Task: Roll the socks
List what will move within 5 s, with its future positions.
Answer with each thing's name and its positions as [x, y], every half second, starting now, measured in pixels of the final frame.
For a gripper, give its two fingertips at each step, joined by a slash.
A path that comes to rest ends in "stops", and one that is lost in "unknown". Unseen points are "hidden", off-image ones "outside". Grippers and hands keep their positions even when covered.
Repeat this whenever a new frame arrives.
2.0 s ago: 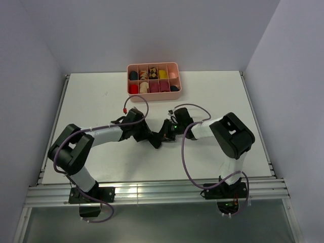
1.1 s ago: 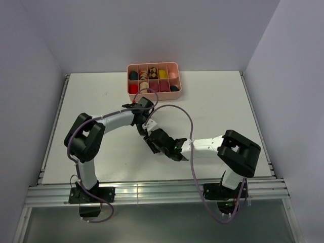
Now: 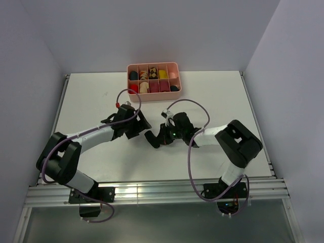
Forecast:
black sock: [152, 139] [153, 140] [153, 139] [151, 139] [147, 140] [149, 140] [158, 118] [168, 79] [170, 64] stops
robot's left gripper: [139, 133]/[150, 126] [143, 139]/[152, 133] [148, 136]/[152, 133] [148, 134]/[151, 132] [147, 134]/[151, 132] [146, 134]/[151, 132] [131, 109]/[144, 101] [105, 103]/[121, 96] [101, 113]/[116, 107] stops
robot's right gripper: [154, 142]/[154, 142] [155, 142]/[155, 142] [156, 140]/[157, 140] [150, 136]/[159, 130] [148, 144]/[156, 136] [152, 140]/[153, 139] [161, 127]/[163, 126] [169, 76]/[171, 75] [170, 71]/[172, 70] stops

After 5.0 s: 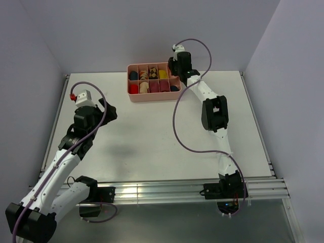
black sock: [172, 65] [172, 65] [172, 70] [174, 78] [177, 81] [178, 81] [177, 82] [177, 83] hidden hidden [182, 84]
pink divided tray with rolled socks: [154, 82] [154, 82] [154, 82] [154, 85] [154, 88] [154, 88] [154, 88] [155, 88] [158, 88] stops
robot's left gripper: [99, 114]/[114, 108] [94, 118]/[110, 111] [90, 124]/[105, 117] [87, 125]/[103, 118] [87, 126]/[103, 118] [88, 124]/[104, 116] [89, 124]/[105, 117] [88, 125]/[105, 117] [88, 126]/[105, 118] [88, 126]/[105, 119] [82, 114]/[100, 107]
robot's right gripper: [171, 70]/[175, 69] [171, 70]/[176, 69] [172, 72]/[174, 72] [173, 82]/[175, 81] [177, 85]/[179, 85] [177, 78]/[179, 78] [176, 82]/[178, 82] [173, 81]/[179, 82] [175, 82]/[182, 83] [177, 82]/[186, 83] [191, 54]/[205, 57]

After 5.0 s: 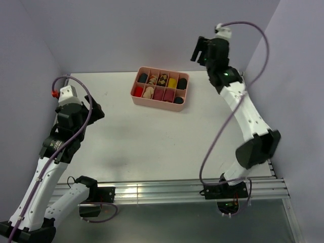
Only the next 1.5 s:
robot's left gripper: [81, 112]/[99, 105] [49, 89]/[72, 78] [41, 87]/[64, 75] [38, 87]/[61, 74]
robot's right gripper: [195, 51]/[210, 55] [245, 68]/[268, 76] [262, 83]/[287, 91] [264, 81]/[289, 89]

